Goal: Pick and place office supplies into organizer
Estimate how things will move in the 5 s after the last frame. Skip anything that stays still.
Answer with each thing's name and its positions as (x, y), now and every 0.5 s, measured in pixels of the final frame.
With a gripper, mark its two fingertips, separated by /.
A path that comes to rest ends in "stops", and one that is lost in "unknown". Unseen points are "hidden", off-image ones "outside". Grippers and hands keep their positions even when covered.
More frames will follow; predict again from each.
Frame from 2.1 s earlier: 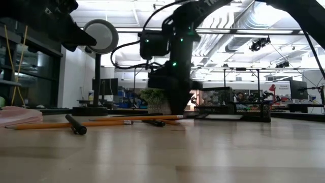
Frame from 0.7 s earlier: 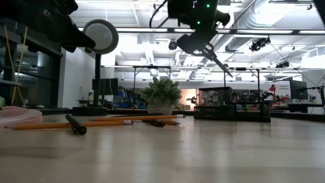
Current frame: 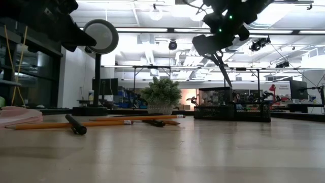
scissors: (219, 67) (212, 57) (212, 75) (209, 80) (205, 84) (202, 88) stops
robot's left gripper: (96, 44)/(95, 43) (97, 42)/(96, 41) (97, 42)/(96, 41) (97, 42)/(96, 41) (97, 41)/(97, 40) (97, 41)/(97, 40) (97, 41)/(97, 40) (97, 41)/(97, 41) (97, 42)/(96, 41) (93, 38)/(92, 37) (93, 40)/(92, 39)
robot's right gripper: (209, 52)/(212, 51) (204, 43)/(206, 42) (203, 60)/(205, 60) (201, 60)/(204, 60) (197, 61)/(198, 62) (192, 72)/(194, 72) (190, 72)/(196, 73) (194, 70)/(200, 70) (190, 55)/(193, 59) (188, 53)/(187, 56) (167, 71)/(167, 73)

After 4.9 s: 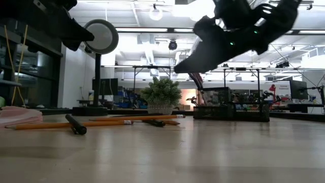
yellow pencil: (138, 118) (138, 118) (138, 118) (138, 118) (138, 118) (138, 118) (140, 117) (145, 108) (162, 78) (185, 44) hidden
robot's left gripper: (93, 38)/(93, 38) (90, 46)/(89, 45) (89, 47)/(88, 46) stops
robot's right gripper: (172, 69)/(171, 71) (163, 90)/(160, 90) (163, 106)/(158, 105) (178, 116)/(173, 113) (180, 117)/(176, 114) (180, 117)/(177, 115) (179, 121)/(176, 120) (186, 121)/(186, 120) (202, 72)/(202, 72) (217, 40)/(217, 40) (210, 28)/(210, 28)

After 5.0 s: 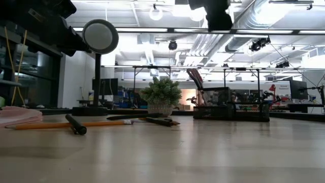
yellow pencil: hidden hidden hidden hidden (219, 21) (210, 35) (202, 21) (196, 2) hidden hidden hidden
robot's left gripper: (88, 49)/(87, 48) (88, 49)/(87, 48) (88, 49)/(87, 48) (92, 41)/(91, 40) (92, 41)/(91, 40) (92, 42)/(91, 41) (109, 14)/(108, 13) outside outside outside outside
robot's right gripper: (210, 28)/(210, 28) (206, 3)/(206, 2) (241, 31)/(241, 31) (238, 34)/(238, 34) (234, 33)/(234, 33) (238, 45)/(238, 45) (216, 36)/(216, 36) (197, 14)/(197, 14) (186, 13)/(186, 13) (185, 10)/(185, 10) (185, 6)/(185, 6)

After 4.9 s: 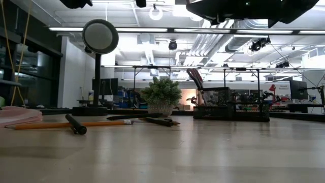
yellow pencil: hidden hidden hidden hidden (185, 1) (181, 8) (199, 31) (211, 54) (212, 71) (209, 87) (204, 95)
robot's left gripper: outside outside outside outside outside outside (200, 15)/(200, 15) (214, 42)/(214, 42) (216, 53)/(216, 53) (214, 54)/(217, 53) (216, 45)/(219, 42)
robot's right gripper: (185, 6)/(185, 7) (185, 5)/(185, 5) (185, 6)/(185, 6) (185, 8)/(185, 8) (187, 24)/(188, 26) (215, 60)/(216, 61) (219, 64)/(218, 65) (225, 58)/(223, 59) (226, 52)/(225, 54) stops

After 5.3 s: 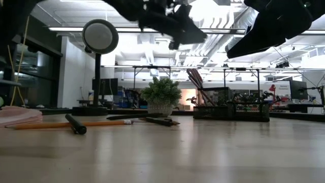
black pen: (135, 116) (135, 116) (135, 116) (135, 116) (135, 116) (135, 116) (135, 116) (135, 116) (141, 105) (179, 56) (197, 41)
robot's left gripper: (204, 40)/(206, 37) (172, 47)/(172, 46) (149, 82)/(149, 82) (133, 104)/(133, 104) (136, 109)/(137, 109) (140, 109)/(141, 109) (138, 119)/(138, 119) (139, 119)/(139, 119) (144, 106)/(144, 106) (189, 44)/(190, 44) (199, 38)/(199, 38)
robot's right gripper: (227, 55)/(226, 57) (227, 55)/(226, 57) (228, 56)/(226, 57) (228, 56)/(226, 58) (228, 56)/(226, 58) (228, 56)/(226, 58) (228, 56)/(226, 58) (228, 56)/(226, 58) (231, 55)/(228, 57) (234, 52)/(231, 54) (233, 50)/(230, 52)

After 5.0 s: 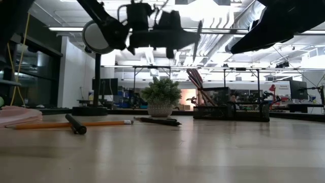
scissors: (201, 89) (201, 89) (204, 88) (204, 91) (199, 96) (192, 115) stops
yellow pencil: (204, 95) (204, 95) (212, 92) (217, 91) (215, 95) stops
black pen: (197, 41) (210, 50) (216, 58) (219, 61) (221, 61) (221, 63) (220, 63) (223, 85) (225, 100) stops
black mesh organizer: (231, 106) (231, 106) (236, 106) (240, 106) stops
robot's left gripper: (199, 38)/(199, 38) (214, 41)/(214, 41) (215, 58)/(215, 58) (223, 56)/(223, 56) (223, 58)/(223, 58) (223, 60)/(223, 59) (222, 60)/(222, 60) (220, 61)/(224, 60) (225, 53)/(227, 50) (162, 67)/(162, 65) (111, 80)/(111, 80)
robot's right gripper: (233, 50)/(230, 52) (233, 47)/(229, 50) (237, 45)/(232, 48) stops

